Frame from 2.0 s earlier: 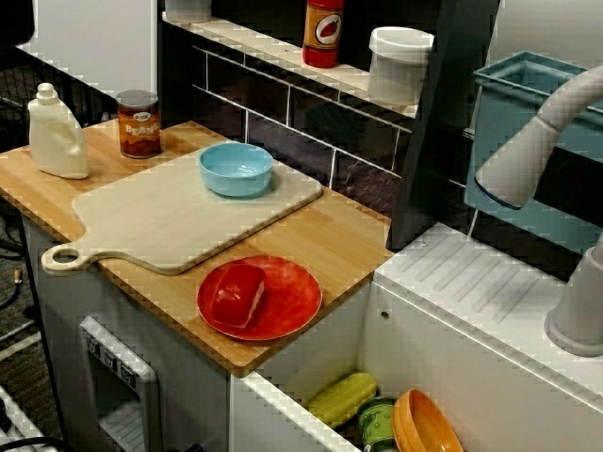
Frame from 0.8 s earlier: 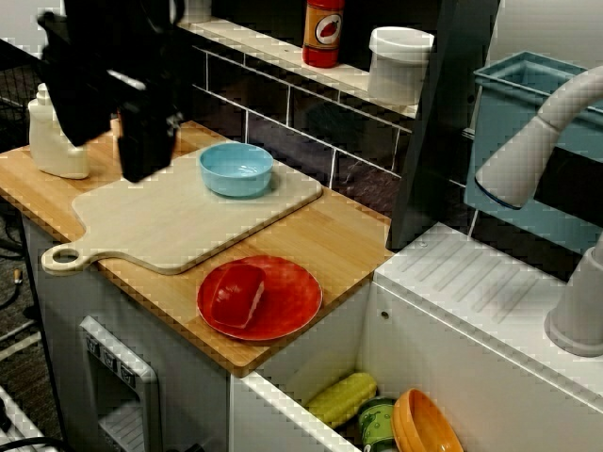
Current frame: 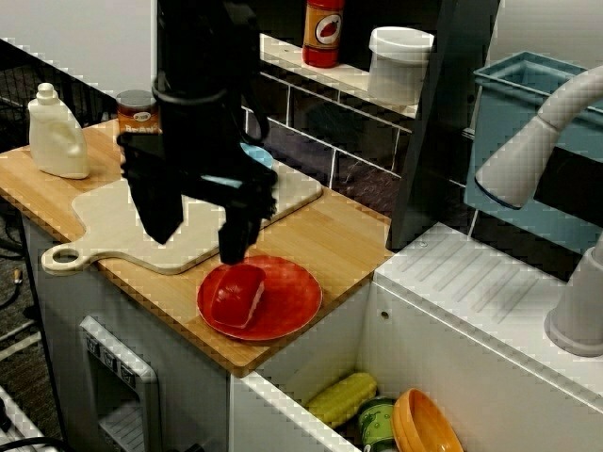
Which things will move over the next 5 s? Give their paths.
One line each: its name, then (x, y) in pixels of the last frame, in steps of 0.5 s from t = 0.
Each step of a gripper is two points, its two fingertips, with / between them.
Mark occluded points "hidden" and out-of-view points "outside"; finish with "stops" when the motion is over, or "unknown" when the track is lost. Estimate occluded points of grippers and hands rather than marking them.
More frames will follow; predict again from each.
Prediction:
red and white toy sushi: (238, 296) (238, 296) (238, 296) (238, 296) (237, 295) (235, 295) (233, 294) (230, 288) (223, 262) (215, 236) (192, 192)
black robot gripper: (161, 240)/(231, 261) (201, 276)/(270, 291) (214, 281)/(280, 294) (202, 282)/(269, 297) (196, 284)/(262, 298) (197, 284)/(264, 293) (195, 284)/(263, 292) (194, 281)/(261, 287) (192, 256)/(253, 264) (190, 231)/(245, 240) (170, 187)/(221, 197)

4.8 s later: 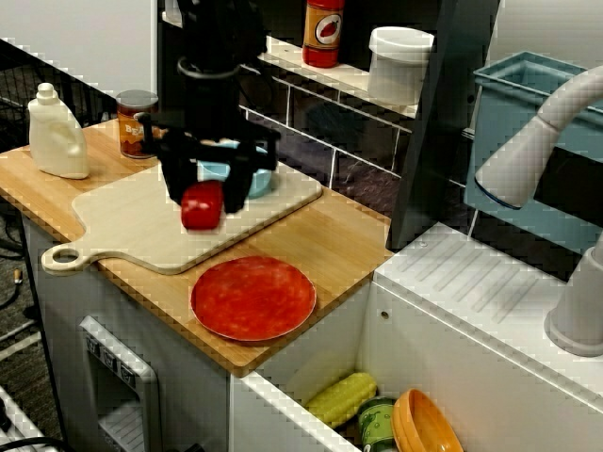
red and white toy sushi: (203, 204) (176, 173) (157, 159) (148, 170) (139, 181) (146, 191) (151, 198) stops
black robot gripper: (180, 201)/(233, 210) (155, 166)/(204, 178) (138, 150)/(183, 164) (130, 161)/(173, 177) (123, 172)/(164, 189) (121, 178)/(169, 195) (116, 174)/(170, 191) (105, 159)/(163, 173) (78, 144)/(143, 153) (57, 134)/(126, 135) (53, 133)/(118, 127)

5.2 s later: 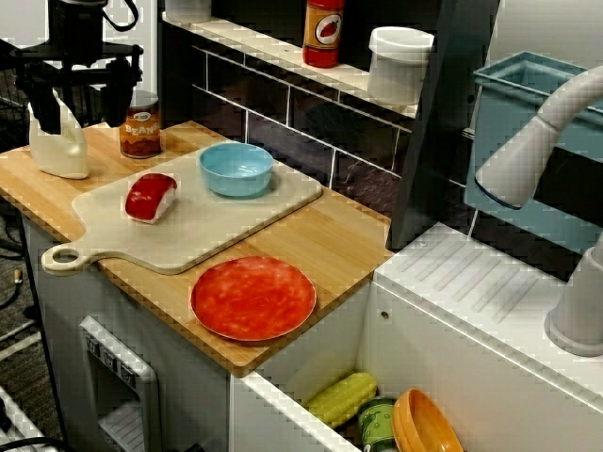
black robot gripper: (51, 132)/(115, 124) (59, 127)/(116, 116) (55, 136)/(109, 121) (52, 136)/(104, 119) (57, 138)/(104, 120) (52, 134)/(99, 117) (47, 130)/(94, 114) (42, 127)/(89, 111) (41, 127)/(88, 113) (36, 131)/(82, 117) (44, 129)/(86, 117)

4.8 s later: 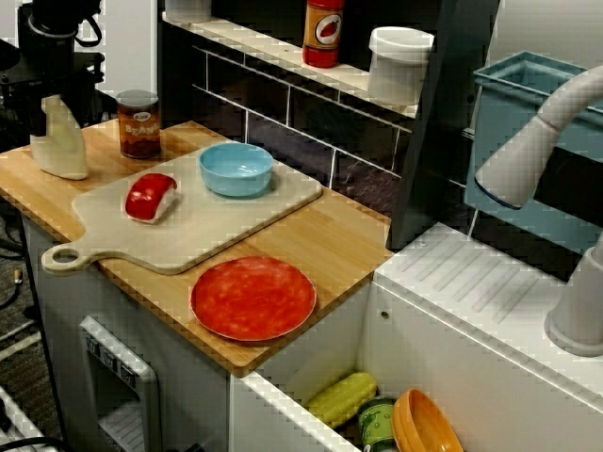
white plastic bottle: (58, 136) (75, 125) (91, 114) (114, 110) (145, 106) (179, 115) (214, 133) (246, 151) (277, 168) (307, 185) (306, 200)
black robot gripper: (38, 135)/(79, 121) (53, 122)/(96, 112) (69, 109)/(113, 104) (90, 104)/(135, 101) (119, 98)/(166, 98) (153, 106)/(201, 107) (187, 123)/(236, 126) (220, 139)/(269, 144) (253, 157)/(301, 162) (284, 173)/(331, 179) (282, 188)/(330, 194)

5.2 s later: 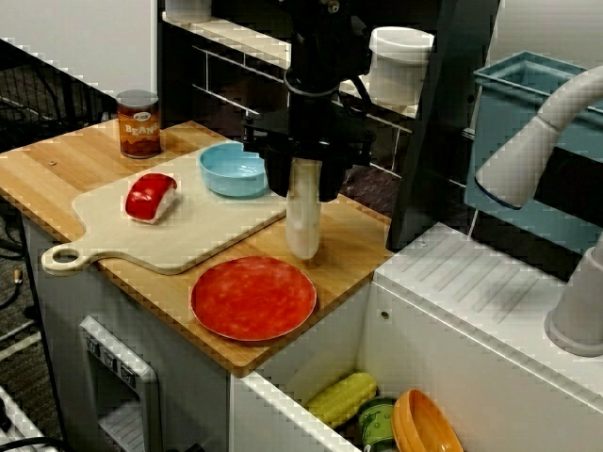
black robot gripper: (280, 194)/(327, 200) (275, 191)/(324, 197) (263, 184)/(319, 187) (250, 176)/(315, 177) (239, 161)/(305, 163) (228, 144)/(294, 147) (218, 127)/(283, 131) (189, 105)/(254, 114) (164, 111)/(224, 124) (139, 123)/(195, 140) (123, 137)/(175, 155)

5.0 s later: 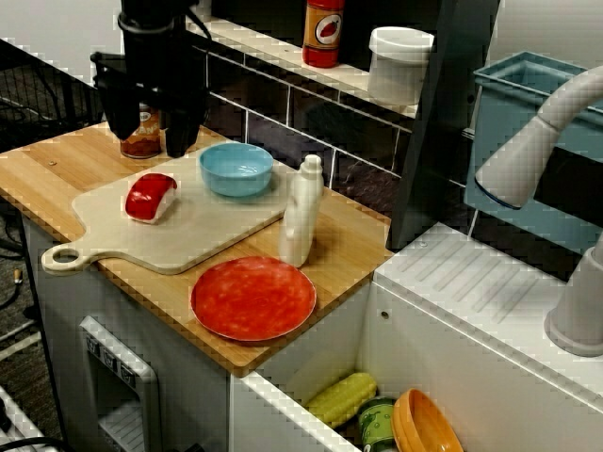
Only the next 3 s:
black robot gripper: (123, 137)/(175, 155) (112, 159)/(162, 178) (102, 173)/(152, 186) (111, 170)/(163, 181) (120, 180)/(172, 192) (126, 192)/(173, 206) (119, 193)/(161, 207)

